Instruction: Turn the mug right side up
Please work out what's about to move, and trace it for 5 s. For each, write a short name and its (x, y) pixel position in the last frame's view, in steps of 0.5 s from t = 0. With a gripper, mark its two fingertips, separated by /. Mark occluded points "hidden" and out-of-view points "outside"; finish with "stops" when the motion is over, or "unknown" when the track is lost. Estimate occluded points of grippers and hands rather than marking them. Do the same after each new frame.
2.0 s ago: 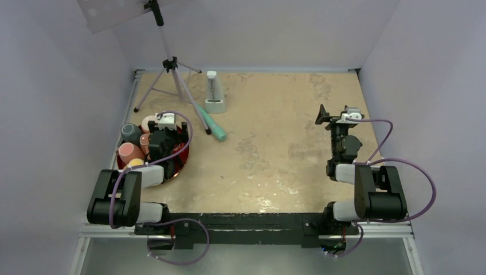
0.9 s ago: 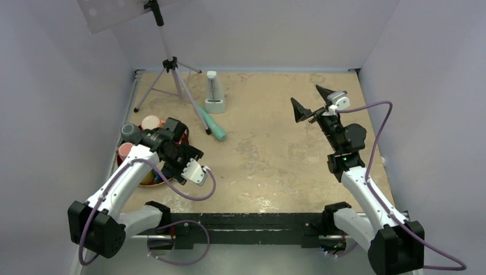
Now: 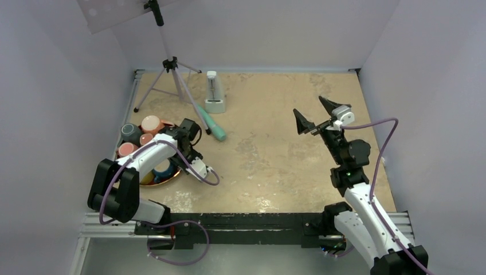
red mug: hidden hidden (209, 122) (219, 119) (235, 114) (279, 106) (279, 113) stops
robot's left gripper: (184, 155)/(178, 161) (187, 147)/(186, 149) (200, 115)/(201, 116) (221, 104)/(223, 104) (220, 98)/(230, 101) (192, 114)/(205, 124) (172, 140)/(181, 156) (180, 132)/(181, 143) (180, 137)/(179, 144) (180, 135)/(180, 136) (179, 118)/(179, 119)
robot's right gripper: (294, 108)/(319, 96) (293, 109)/(316, 98) (251, 118)/(267, 108) (227, 126)/(234, 118) (228, 119)/(228, 118) (272, 109)/(273, 108) (271, 119)/(275, 118) (264, 107)/(278, 103) (266, 112)/(281, 108) (264, 113)/(278, 109) (258, 111)/(272, 106)

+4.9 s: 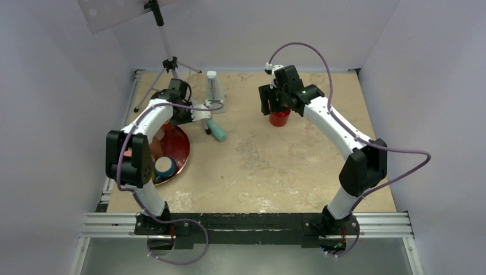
small orange mug: (169, 126) (195, 119) (211, 110) (216, 106) hidden (255, 122) stops
robot's left gripper: (178, 122)/(179, 123) (202, 108)/(203, 109) (216, 97)/(217, 97) (222, 95)/(224, 95) (184, 89)/(203, 98) (169, 129)/(181, 143) (162, 111)/(170, 125) (161, 116)/(165, 127) (164, 122)/(166, 129) (165, 127)/(165, 129) (165, 123)/(166, 124)
robot's right gripper: (262, 111)/(276, 107) (223, 118)/(235, 110) (211, 120)/(219, 114) (214, 112)/(215, 111) (241, 113)/(242, 113) (249, 127)/(251, 126) (244, 122)/(255, 118) (248, 110)/(261, 106) stops

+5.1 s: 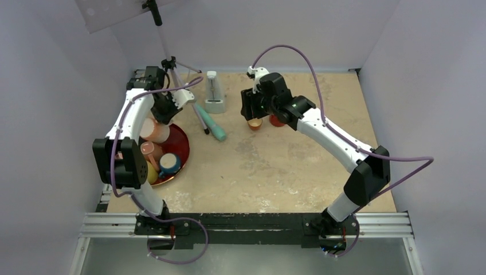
peach and white mug: (155, 131) (173, 129) (196, 122) (210, 115) (296, 98) (332, 107) (328, 117) stops
yellow mug: (143, 172) (143, 172) (143, 172) (143, 172) (143, 172) (143, 172) (143, 172) (143, 172) (149, 171) (152, 171) (153, 168)
dark blue mug: (170, 163) (170, 163) (170, 163) (170, 163) (170, 163) (170, 163) (170, 163) (170, 163) (173, 159) (174, 157) (175, 155)
robot's left gripper: (166, 121)/(167, 123) (182, 118)/(184, 119) (202, 106)/(204, 106) (206, 99)/(215, 101) (181, 101)/(198, 109) (157, 139)/(171, 151) (130, 146)/(148, 157) (114, 168)/(123, 174) (128, 168)/(135, 175) (136, 171)/(144, 179) (139, 176)/(140, 177)
robot's right gripper: (242, 113)/(254, 108) (215, 126)/(225, 119) (208, 130)/(216, 123) (210, 122)/(210, 122) (291, 96)/(293, 96) (322, 118)/(323, 118) (314, 115)/(324, 115) (298, 96)/(312, 96) (299, 101)/(313, 100) stops

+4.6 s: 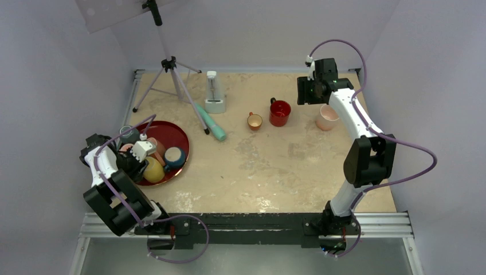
yellow mug: (152, 170) (153, 168) (154, 165) (155, 160) (161, 138) (168, 117) (181, 103) (215, 104) (250, 120) (273, 143) (273, 141)
dark blue mug: (175, 157) (176, 154) (177, 150) stops
robot's left gripper: (136, 172)/(142, 179) (140, 176)/(142, 178) (140, 170)/(144, 173) (143, 170)/(144, 171) (148, 158)/(149, 158) (163, 132)/(165, 132) (181, 121)/(182, 121) (179, 126)/(193, 130) (156, 140)/(174, 145) (159, 136)/(173, 143) (164, 133)/(164, 149)
robot's right gripper: (299, 102)/(313, 101) (298, 107)/(311, 106) (296, 110)/(310, 109) (294, 109)/(307, 108) (239, 116)/(251, 112) (200, 116)/(209, 114) (190, 111)/(193, 108) (202, 107)/(203, 106) (261, 135)/(262, 135) (265, 146)/(267, 145) (259, 141)/(269, 137)

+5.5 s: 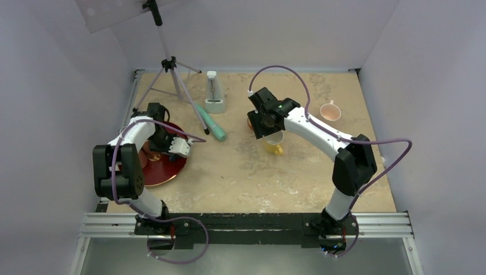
terracotta mug with white interior: (153, 147) (152, 141) (164, 128) (179, 118) (194, 108) (230, 129) (252, 144) stops
dark blue mug: (178, 147) (178, 147) (177, 144) (176, 143) (176, 143) (176, 143) (176, 142) (177, 141) (181, 125) (193, 98) (206, 93)
robot's left gripper: (162, 147)/(160, 152) (161, 139)/(161, 141) (176, 106)/(178, 107) (197, 96)/(198, 96) (196, 94)/(201, 96) (166, 125)/(180, 130) (164, 149)/(175, 156) (168, 151)/(170, 152) (174, 145)/(175, 146) (193, 110)/(194, 110) (205, 114)/(206, 114)
robot's right gripper: (259, 136)/(270, 131) (257, 131)/(268, 127) (231, 113)/(245, 106) (208, 116)/(217, 109) (201, 111)/(201, 110) (242, 139)/(243, 138) (243, 151)/(246, 149) (237, 148)/(246, 141) (221, 133)/(233, 126) (213, 106)/(224, 101) (202, 103)/(205, 99)

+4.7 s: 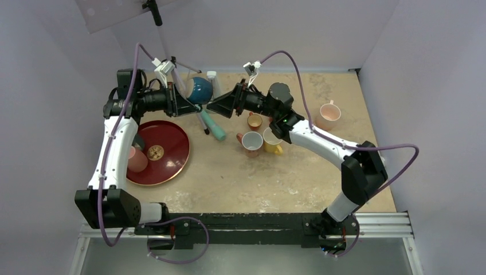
dark blue mug: (199, 90) (211, 95) (285, 109) (303, 136) (303, 143) stops
pink mug: (135, 160) (135, 160) (135, 160) (134, 159) (134, 159) (148, 155) (153, 154) (157, 152) (163, 141) (175, 112) (196, 94)
robot's left gripper: (198, 108)/(199, 108) (206, 115)/(208, 116) (163, 121)/(181, 129) (126, 139)/(143, 146) (99, 147)/(115, 153) (134, 158)/(141, 164) (140, 157)/(149, 166) (138, 153)/(146, 163) (152, 159)/(153, 161) (172, 130)/(173, 131) (196, 114)/(197, 115)
robot's right gripper: (207, 106)/(214, 100) (203, 101)/(203, 101) (278, 100)/(280, 100) (296, 146)/(298, 146) (289, 143)/(298, 143) (290, 133)/(299, 132) (291, 132)/(300, 131) (291, 131)/(301, 130) (293, 128)/(303, 127) (232, 111)/(248, 104) (201, 104)/(209, 98)

